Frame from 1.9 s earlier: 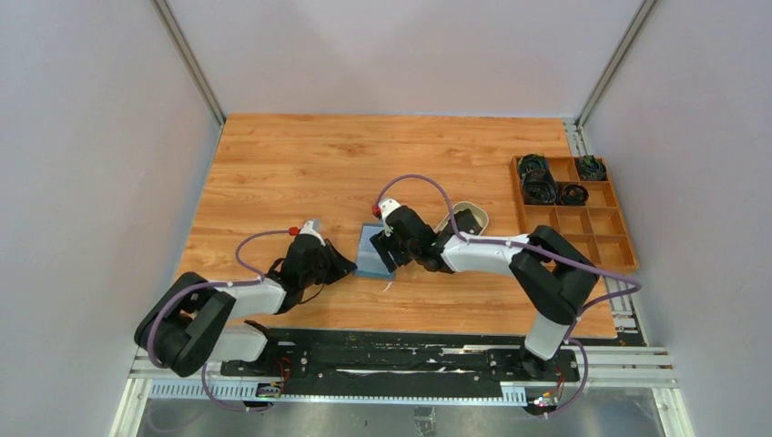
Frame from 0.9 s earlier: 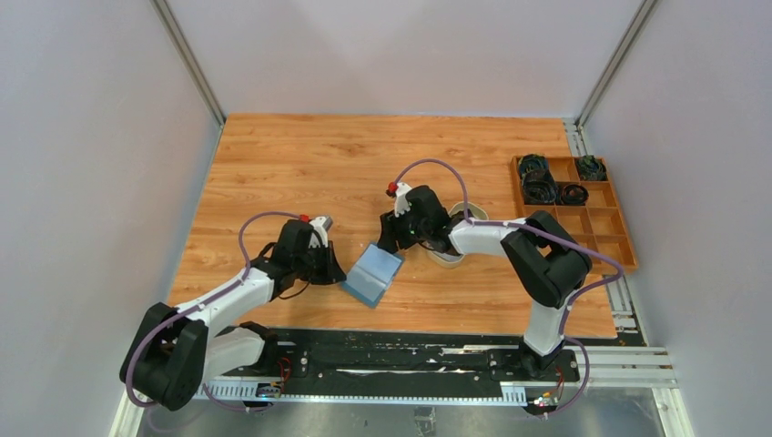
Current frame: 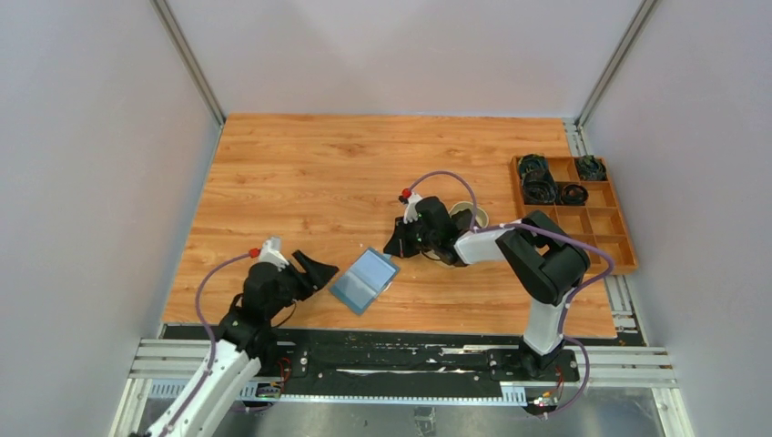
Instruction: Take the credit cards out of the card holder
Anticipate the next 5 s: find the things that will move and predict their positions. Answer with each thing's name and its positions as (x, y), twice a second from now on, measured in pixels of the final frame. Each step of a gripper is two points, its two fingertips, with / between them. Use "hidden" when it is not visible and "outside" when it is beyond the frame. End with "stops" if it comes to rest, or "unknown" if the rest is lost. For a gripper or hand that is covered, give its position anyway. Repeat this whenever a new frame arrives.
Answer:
blue card holder: (364, 280) (365, 281) (368, 253) (370, 222) (372, 210) (377, 204) (377, 202) (375, 202) (374, 199) (376, 189) (373, 200)
robot's left gripper: (324, 279)/(337, 269) (326, 284)/(333, 277) (316, 266)/(329, 259) (327, 210)/(339, 203) (335, 205)/(343, 198) (347, 205)/(353, 198) (346, 205)/(350, 200) (345, 204)/(346, 203) (347, 201)/(347, 201) (350, 184)/(350, 184) (354, 142)/(354, 142)
robot's right gripper: (385, 250)/(385, 250) (386, 251)/(386, 251) (384, 223)/(384, 223) (394, 191)/(394, 191) (402, 186)/(402, 186) (404, 183)/(404, 183) (401, 179)/(401, 179) (400, 180)/(400, 180) (399, 180)/(399, 180) (398, 170)/(405, 172) (394, 157)/(410, 156)

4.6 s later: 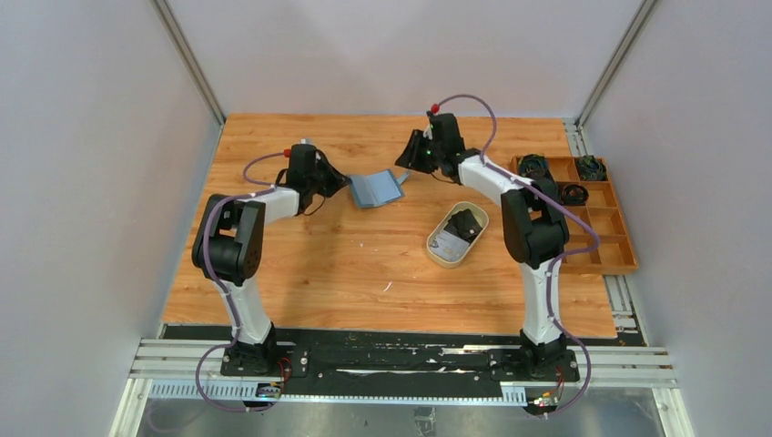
blue card holder: (376, 188) (372, 201) (368, 214) stops
robot's left gripper: (351, 180)/(351, 180) (353, 142)/(353, 142) (343, 178)/(343, 178) (345, 205)/(345, 205) (343, 211)/(343, 211) (343, 210)/(343, 210) stops
robot's right gripper: (396, 163)/(405, 166) (391, 167)/(407, 166) (392, 185)/(408, 181) (360, 191)/(370, 192) (358, 204)/(368, 207) (355, 223)/(365, 228) (355, 221)/(364, 229) (355, 219)/(363, 227) (352, 210)/(359, 218) (351, 208)/(353, 210) (356, 212)/(357, 213)

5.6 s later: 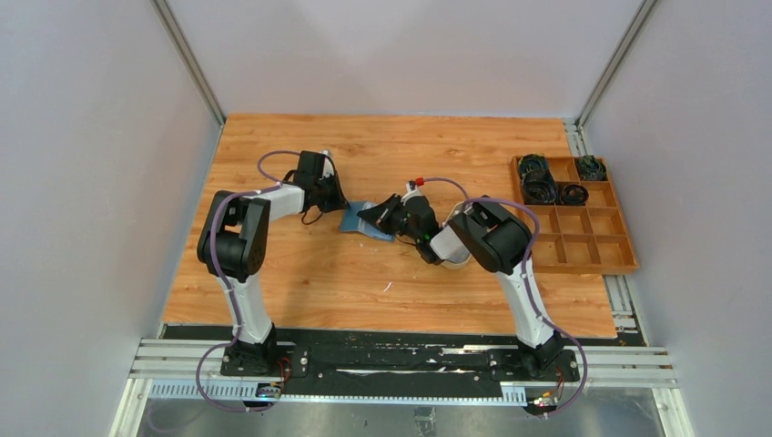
light grey credit card: (373, 220) (381, 222) (382, 218) (392, 198) (432, 176) (452, 212) (462, 235) (466, 248) stops
robot's left gripper: (348, 207)/(348, 207) (354, 210)/(354, 210) (353, 210)/(353, 210) (349, 212)/(349, 212) (330, 223)/(349, 217) (317, 215)/(346, 208) (309, 212)/(340, 207) (306, 215)/(338, 209) stops
robot's right gripper: (360, 214)/(360, 214) (372, 218)/(372, 218) (380, 220)/(380, 220) (394, 196)/(394, 196) (436, 169)/(436, 169) (454, 208)/(454, 208) (464, 238)/(464, 238) (467, 241)/(467, 241) (468, 238)/(469, 237) (467, 227)/(477, 216) (467, 227)/(477, 218)

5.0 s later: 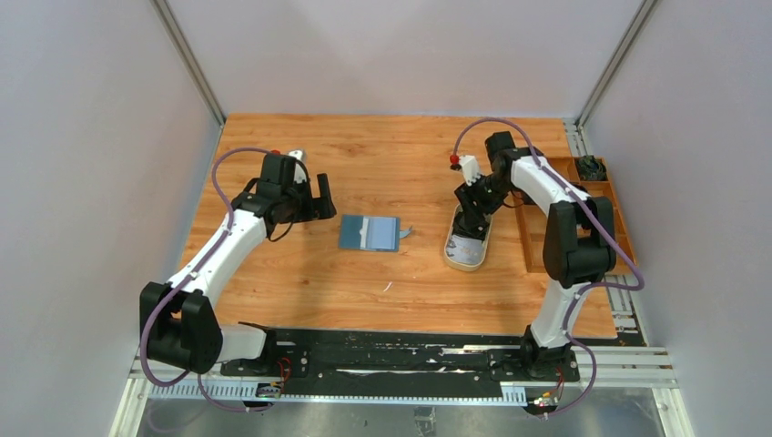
robot's right gripper: (467, 226)/(477, 217) (466, 233)/(475, 226) (465, 215)/(475, 206) (459, 212)/(477, 211) (448, 209)/(477, 221) (460, 220)/(480, 229) (462, 219)/(483, 230) (461, 220)/(480, 230) (463, 220)/(477, 228) (472, 221)/(472, 221) (464, 203)/(475, 205)

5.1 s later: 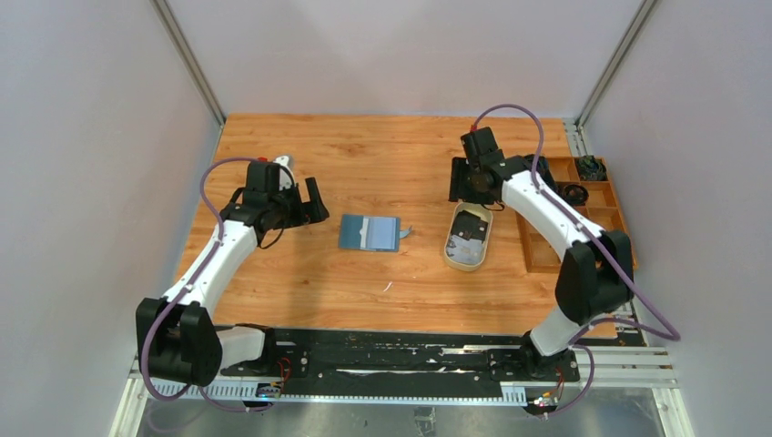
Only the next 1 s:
robot's left gripper: (297, 219)/(328, 213) (283, 195)/(316, 192) (271, 186)/(305, 182)
robot's right gripper: (452, 199)/(473, 201) (436, 193)/(460, 190) (438, 191)/(463, 187)

